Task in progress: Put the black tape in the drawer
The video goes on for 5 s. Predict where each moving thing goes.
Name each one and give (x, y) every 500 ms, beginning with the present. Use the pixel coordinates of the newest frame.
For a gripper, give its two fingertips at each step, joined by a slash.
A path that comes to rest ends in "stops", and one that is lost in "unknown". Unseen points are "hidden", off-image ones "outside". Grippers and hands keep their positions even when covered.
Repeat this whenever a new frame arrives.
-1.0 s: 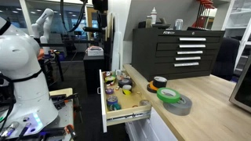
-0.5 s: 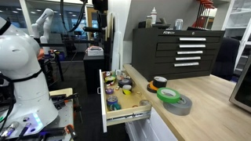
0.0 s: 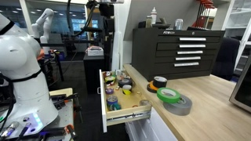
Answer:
gripper: (111, 39)/(107, 36) (127, 51)/(122, 49) (140, 62)/(133, 60) (144, 64)/(135, 61) (144, 65)/(136, 62) (149, 69)/(140, 66) (157, 75)/(146, 72) (162, 78)/(150, 75) (162, 82)/(151, 80) (160, 84)/(154, 82) (158, 83)/(157, 82)

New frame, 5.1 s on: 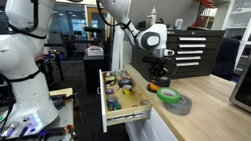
black tape roll: (163, 82) (163, 74) (150, 74) (134, 75) (125, 78) (123, 82) (125, 88) (128, 94) (130, 99) stops
gripper: (158, 82)/(157, 82) (159, 73)/(158, 73) (146, 74)/(145, 74) (130, 75)/(129, 75) (122, 78)/(121, 78) (119, 82)/(119, 82) (121, 88)/(120, 88) (125, 93)/(124, 93) (131, 94)/(128, 93) (135, 87)/(128, 83) (135, 76)/(126, 72)

